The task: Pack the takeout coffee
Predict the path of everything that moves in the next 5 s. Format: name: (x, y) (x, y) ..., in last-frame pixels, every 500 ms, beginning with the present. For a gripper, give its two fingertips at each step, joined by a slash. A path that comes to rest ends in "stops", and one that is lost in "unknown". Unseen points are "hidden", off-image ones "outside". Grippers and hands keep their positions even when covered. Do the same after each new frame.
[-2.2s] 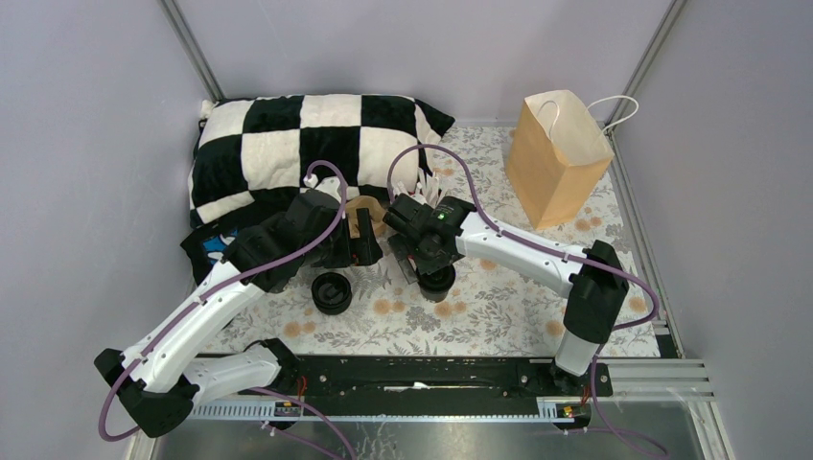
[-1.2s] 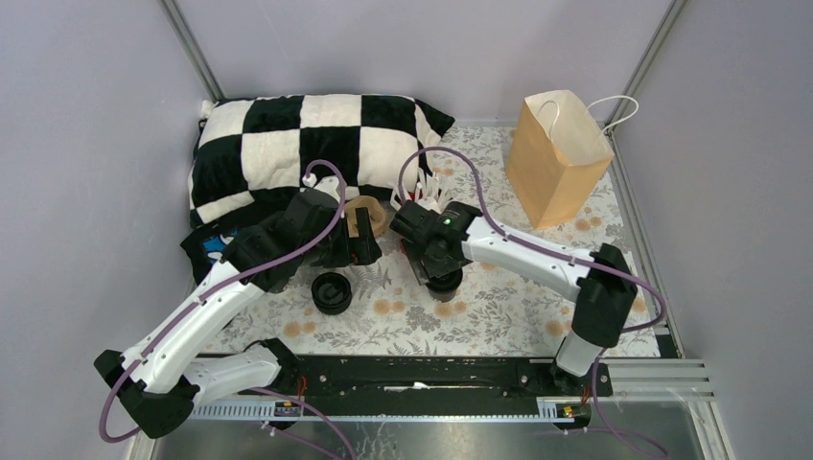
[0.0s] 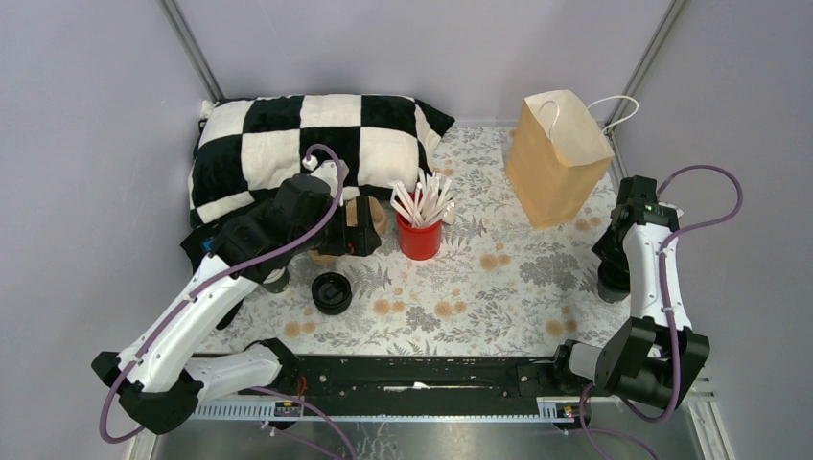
black coffee cup with lid: (614, 281) (594, 276) stops
black paper cup with white interior: hidden hidden (264, 264) (264, 264) (264, 264) (264, 264) (263, 258) (258, 250) (272, 236) (400, 268) (466, 286)
stack of paper cups: (268, 271) (268, 271) (268, 271) (268, 271) (268, 271) (268, 271) (273, 266) (274, 261) (283, 255) stops
robot's left gripper: (343, 238)/(379, 240) (340, 237)/(377, 240) (337, 236)/(376, 237) (276, 251)/(310, 238) (265, 238)/(279, 232) (270, 243)/(275, 241) (270, 239)/(270, 239) (261, 232)/(261, 232) (261, 209)/(261, 209) (388, 251)/(388, 251) (444, 294)/(444, 294)
robot's right gripper: (609, 262)/(636, 281) (593, 259)/(619, 278) (590, 228)/(628, 248) (459, 249)/(497, 246) (461, 250)/(497, 245) (461, 250)/(497, 245) (460, 249)/(496, 244) (457, 250)/(492, 244) (453, 246)/(489, 241) (463, 235)/(501, 233) (500, 230)/(540, 237)

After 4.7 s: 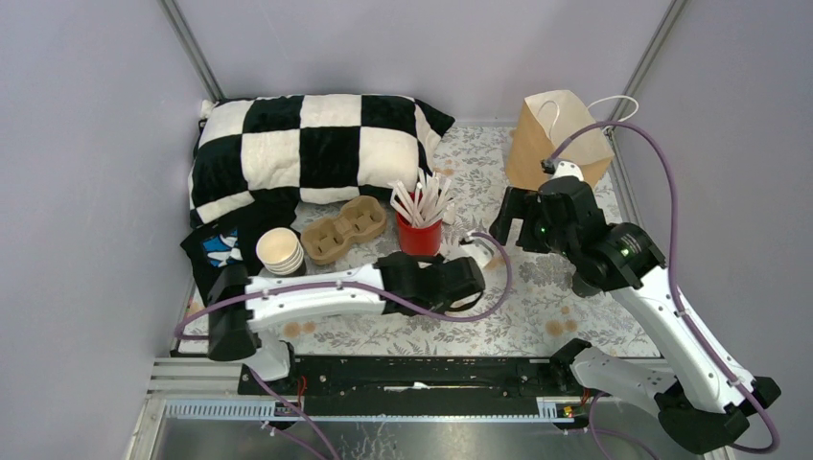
black paper cup with white interior: (460, 282) (468, 290) (436, 290) stops
black plastic lid: hidden (332, 292) (332, 292) (332, 292) (332, 292) (331, 292) (328, 289) (346, 257) (372, 218) (399, 179) (404, 172)
robot's left gripper: (439, 292)/(439, 292) (445, 293)/(451, 300) (366, 252)/(399, 260) (338, 294)/(356, 297) (342, 293)/(353, 295) (343, 293)/(348, 295) (344, 291)/(346, 292) (387, 215)/(389, 215) (405, 167)/(405, 166) (401, 158)/(400, 157) (401, 161)/(400, 160)
robot's right gripper: (492, 228)/(532, 233) (507, 237)/(548, 245) (503, 234)/(543, 242) (492, 233)/(531, 240) (492, 234)/(530, 241) (492, 234)/(530, 241) (491, 235)/(530, 242) (462, 240)/(497, 240) (412, 196)/(429, 197) (407, 177)/(415, 183) (407, 169)/(412, 176)

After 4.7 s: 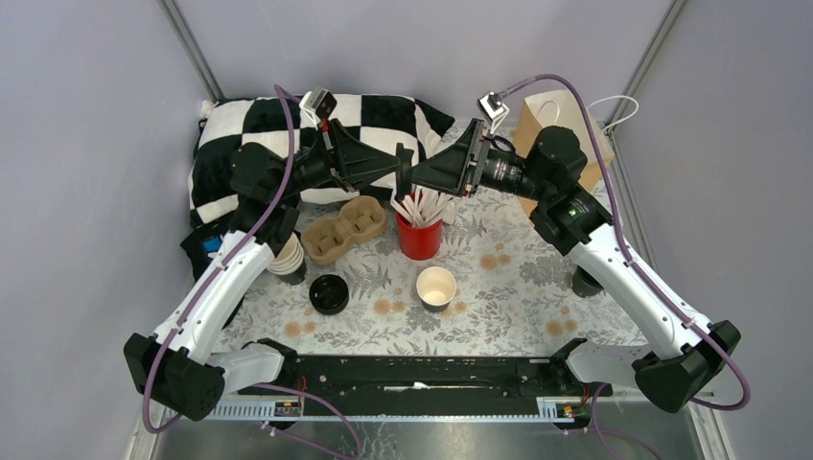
black plastic lid: (404, 172) (403, 173) (405, 178) (412, 191) (420, 204) (426, 242) (437, 288) stops
robot's left gripper: (401, 159)/(400, 158) (400, 161)/(400, 160) (400, 161)/(400, 161) (400, 162)/(400, 161) (400, 165)/(400, 164) (374, 212)/(384, 192) (359, 254)/(380, 234) stops
robot's right gripper: (408, 171)/(414, 177) (406, 173)/(412, 181) (406, 174)/(411, 182) (403, 172)/(408, 180) (403, 173)/(408, 181) (423, 226)/(443, 227) (428, 300)/(456, 283) (423, 293)/(450, 275) stops

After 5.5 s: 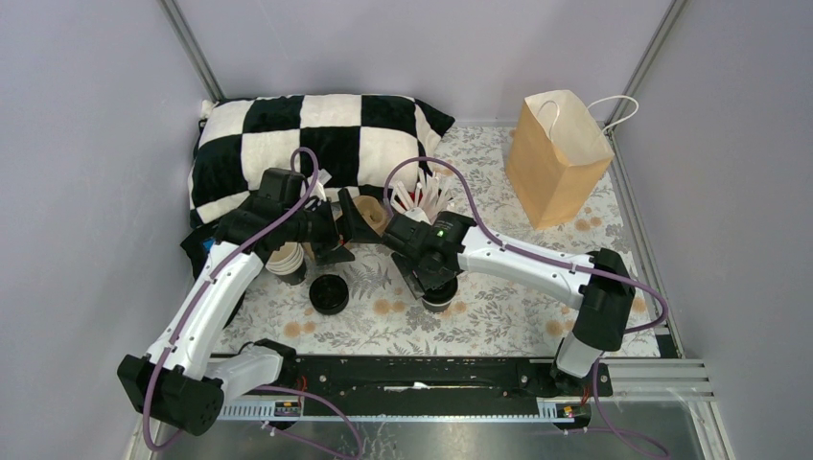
robot's left gripper: (356, 256)/(380, 239) (356, 255)/(380, 238) (358, 256)/(383, 239) (407, 290)/(432, 283) (413, 301)/(430, 296) (412, 296)/(422, 292) (411, 295)/(422, 291) (410, 287)/(421, 283) (411, 288)/(422, 284) (412, 289)/(422, 286) (411, 293)/(420, 292)
robot's right gripper: (424, 289)/(451, 273) (426, 292)/(453, 276) (425, 289)/(460, 269) (458, 279)/(485, 283) (452, 278)/(467, 284) (457, 283)/(469, 289) (458, 283)/(466, 287) (458, 280)/(467, 286) (461, 283)/(469, 288) (458, 286)/(467, 291) (456, 288)/(465, 295)

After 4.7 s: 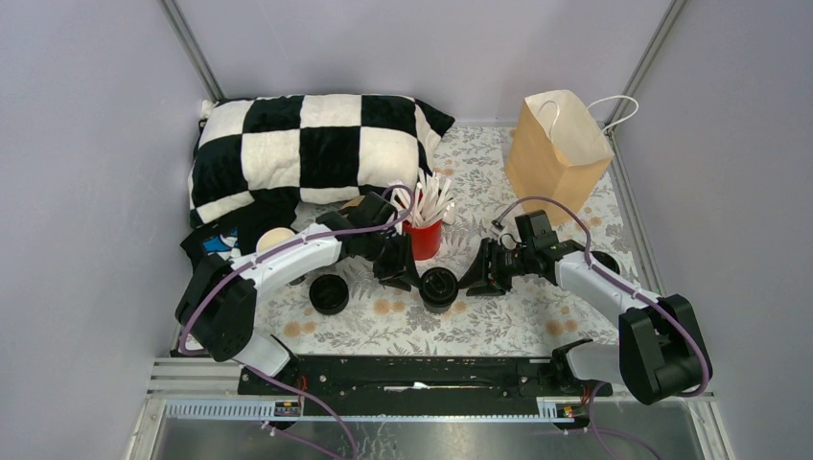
robot's left gripper: (412, 289)/(421, 287) (413, 296)/(421, 295) (406, 292)/(421, 292) (400, 296)/(418, 296) (399, 290)/(421, 291) (390, 288)/(422, 290) (410, 287)/(436, 288) (414, 290)/(432, 290) (420, 293)/(431, 292) stops
robot's right gripper: (458, 287)/(467, 294) (455, 287)/(464, 293) (455, 284)/(470, 291) (460, 279)/(476, 286) (459, 278)/(477, 284) (446, 279)/(466, 288) (440, 307)/(460, 313) (432, 310)/(450, 316) (435, 316)/(447, 326) stops

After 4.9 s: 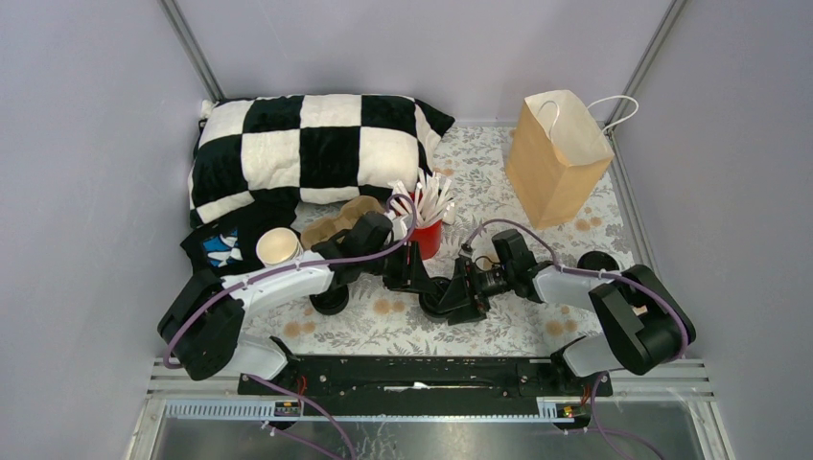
robot's left gripper: (424, 296)/(433, 295) (424, 297)/(433, 295) (426, 298)/(435, 294) (404, 297)/(428, 294) (395, 301)/(424, 298) (393, 296)/(411, 290) (395, 304)/(410, 298) (400, 306)/(411, 301) (410, 315)/(419, 310) (420, 318)/(428, 314) (393, 297)/(416, 297)
robot's right gripper: (437, 310)/(449, 322) (440, 311)/(451, 325) (441, 310)/(454, 324) (442, 299)/(461, 308) (438, 287)/(459, 296) (437, 291)/(457, 301) (435, 289)/(453, 299) (436, 293)/(451, 304) (441, 291)/(454, 305) (444, 289)/(458, 303) (449, 274)/(473, 285)

